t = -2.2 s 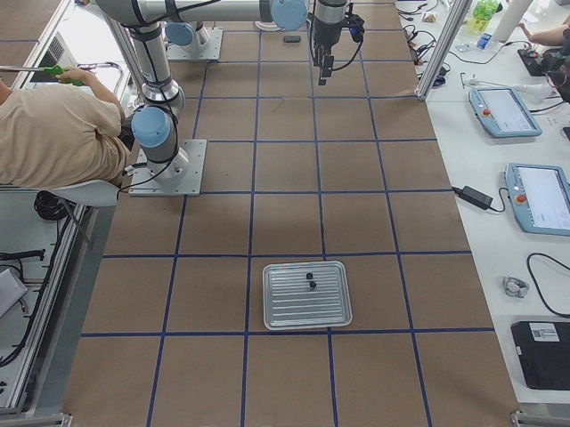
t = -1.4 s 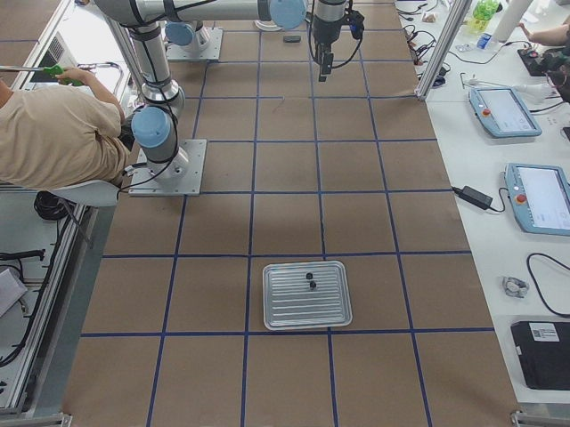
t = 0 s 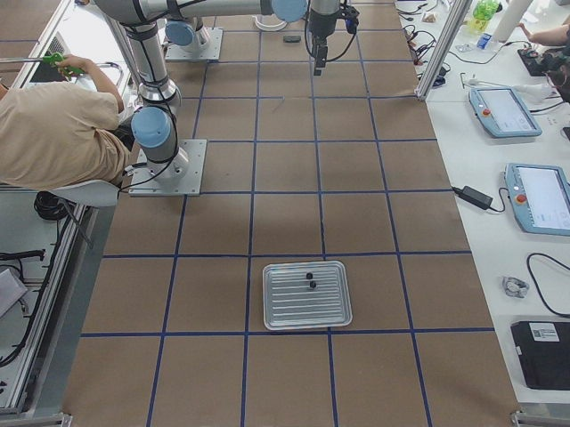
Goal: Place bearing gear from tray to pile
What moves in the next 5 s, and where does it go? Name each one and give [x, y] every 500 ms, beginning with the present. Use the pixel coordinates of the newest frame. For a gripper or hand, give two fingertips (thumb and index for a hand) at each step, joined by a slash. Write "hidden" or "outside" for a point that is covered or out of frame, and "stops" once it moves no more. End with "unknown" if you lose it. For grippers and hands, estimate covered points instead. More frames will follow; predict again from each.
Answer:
green-handled reacher tool: [40, 61] [39, 57] [38, 52] [37, 47] [33, 39] [30, 31] hidden hidden hidden hidden [12, 34]
hand on the left: [61, 57]/[54, 64] [57, 52]/[52, 59] [53, 47]/[50, 53] [49, 40]/[47, 47] [43, 32]/[41, 38] [38, 23]/[34, 30] outside outside outside outside [3, 20]/[1, 30]
robot's right gripper: [314, 58]/[316, 75] [321, 87]/[330, 106] [323, 149]/[339, 171] [313, 208]/[335, 230] [309, 257]/[333, 276] [308, 268]/[332, 285] [304, 269]/[326, 282] [304, 272]/[321, 283] [305, 274]/[318, 283] stops

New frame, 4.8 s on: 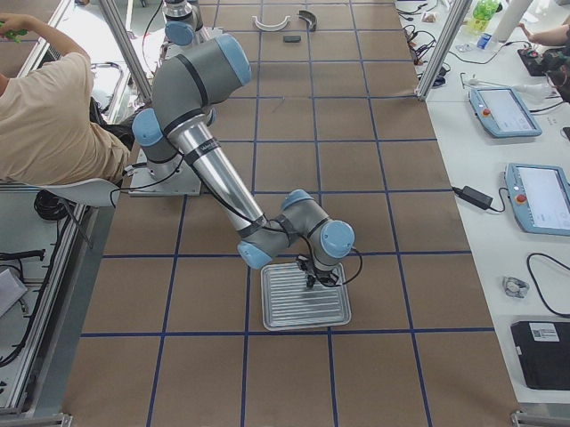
small black bearing gear: [309, 278] [312, 277] [329, 248] [335, 207] [331, 158] [326, 108] [320, 84] [311, 83] [302, 81] hidden hidden
hand on the left: [3, 20]/[1, 30] outside outside outside outside [15, 22]/[12, 30] outside outside outside outside outside
robot's left gripper: outside outside outside outside outside outside outside outside outside outside outside/[310, 3]
robot's right gripper: [308, 277]/[314, 281] [309, 276]/[315, 280] [322, 259]/[328, 263] [341, 197]/[346, 202] [342, 137]/[346, 141] [328, 92]/[330, 96] [312, 76]/[312, 80] [299, 73]/[299, 77] [306, 75]/[305, 85] [318, 88]/[320, 103] [326, 120]/[330, 140]

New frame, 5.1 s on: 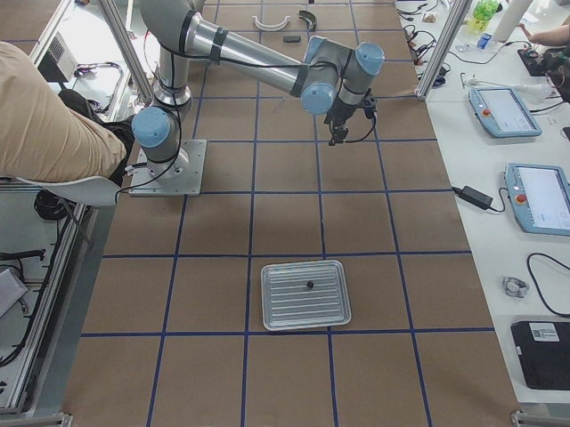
robot's left gripper: outside/[310, 6] [308, 26]/[308, 37] [300, 51]/[300, 63] [297, 63]/[297, 75] [297, 73]/[296, 85] [299, 77]/[298, 88] [299, 78]/[298, 88] [299, 82]/[299, 85] [307, 68]/[307, 71] [308, 45]/[308, 48] [303, 28]/[302, 30]
robot's right gripper: [326, 125]/[330, 145] [327, 171]/[333, 195] [326, 223]/[333, 249] [314, 260]/[320, 287] [309, 272]/[317, 298] [309, 274]/[316, 298] [308, 275]/[315, 296] [309, 280]/[313, 292] [309, 282]/[312, 290] [308, 282]/[310, 288] [323, 247]/[326, 253]

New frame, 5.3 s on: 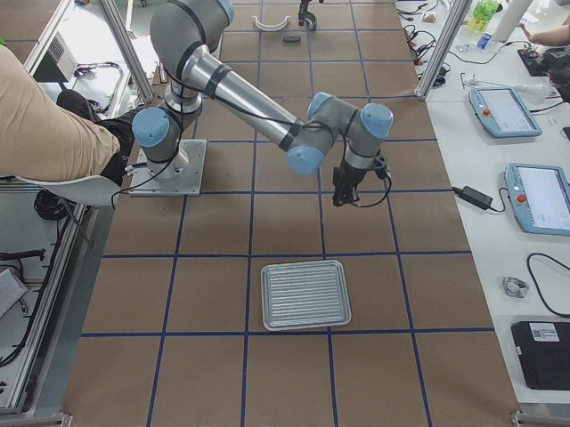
small black bearing gear: [338, 204] [327, 146] [317, 93] [308, 90] [300, 88] [300, 88] [300, 88] [300, 88] hidden hidden hidden
robot's left gripper: [300, 25]/[299, 27] [299, 26]/[298, 29] [301, 21]/[299, 29] [308, 16]/[306, 26] [310, 21]/[309, 31] [309, 34]/[310, 45] [306, 59]/[307, 72] [301, 76]/[300, 89] [299, 81]/[299, 93] [299, 83]/[298, 93] [299, 86]/[298, 93]
robot's right gripper: [336, 198]/[338, 204] [334, 128]/[335, 133] [316, 90]/[316, 94] [305, 81]/[305, 84] [305, 78]/[304, 87] [320, 83]/[321, 98] [327, 70]/[328, 88] [318, 60]/[316, 78] [314, 63]/[312, 81] [312, 57]/[309, 74] [311, 53]/[309, 70]

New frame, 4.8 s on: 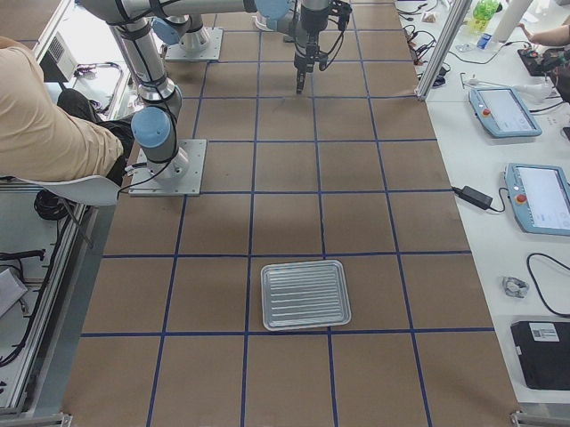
green-handled reacher tool: hidden hidden [5, 50] [19, 40] [21, 39] [25, 37] [36, 35] [44, 34] [47, 35] [49, 30] [51, 25]
hand on the left: outside outside outside [22, 35]/[15, 41] [24, 34]/[17, 40] [32, 32]/[25, 38] [51, 26]/[45, 34] [65, 25]/[59, 33] [69, 25]/[63, 33] [72, 18]/[67, 27] [75, 11]/[70, 20]
robot's left gripper: [298, 86]/[298, 93] [300, 87]/[300, 91] [305, 78]/[305, 81] [309, 47]/[308, 50] [298, 30]/[297, 32] [289, 29]/[288, 31] [290, 27]/[288, 32] [297, 12]/[294, 20] outside stops

